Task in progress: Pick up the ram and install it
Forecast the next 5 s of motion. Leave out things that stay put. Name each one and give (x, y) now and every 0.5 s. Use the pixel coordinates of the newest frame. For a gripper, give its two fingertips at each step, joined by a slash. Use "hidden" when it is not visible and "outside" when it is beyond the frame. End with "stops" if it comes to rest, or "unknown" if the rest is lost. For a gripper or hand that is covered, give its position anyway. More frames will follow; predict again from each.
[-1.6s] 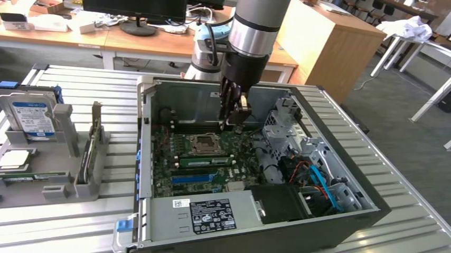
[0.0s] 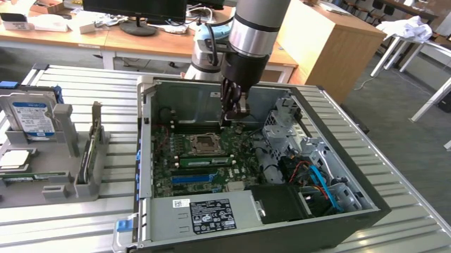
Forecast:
gripper: (224, 125)/(224, 125) (229, 125)/(229, 125) (236, 125)/(236, 125) (240, 126)/(240, 126) (240, 126)/(241, 126) (240, 128)/(240, 128) (239, 131)/(239, 131) (238, 134)/(238, 134) (237, 137)/(237, 137) (236, 139)/(236, 140) (235, 142)/(235, 142)

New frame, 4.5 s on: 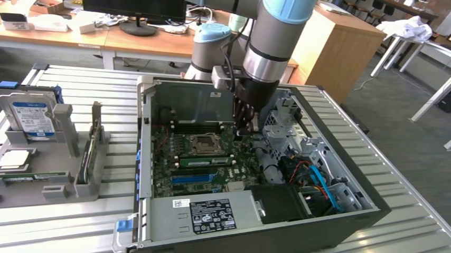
gripper: (236, 139)/(236, 140) (235, 142)/(235, 142) (234, 145)/(234, 145) (233, 147)/(233, 147) (233, 148)/(233, 148) (235, 148)/(235, 148) (236, 148)/(236, 148) (235, 150)/(235, 150) (234, 153)/(234, 153) stops

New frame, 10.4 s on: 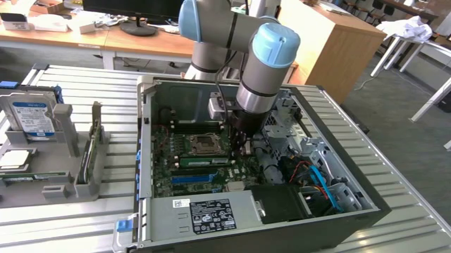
gripper: (231, 158)/(231, 159) (231, 159)/(231, 159) (231, 157)/(232, 157) (233, 154)/(233, 154) (233, 152)/(233, 152) (231, 152)/(231, 152) (225, 152)/(225, 153) (219, 152)/(219, 153) (213, 153)/(213, 153) (207, 153)/(207, 153) (202, 153)/(202, 153)

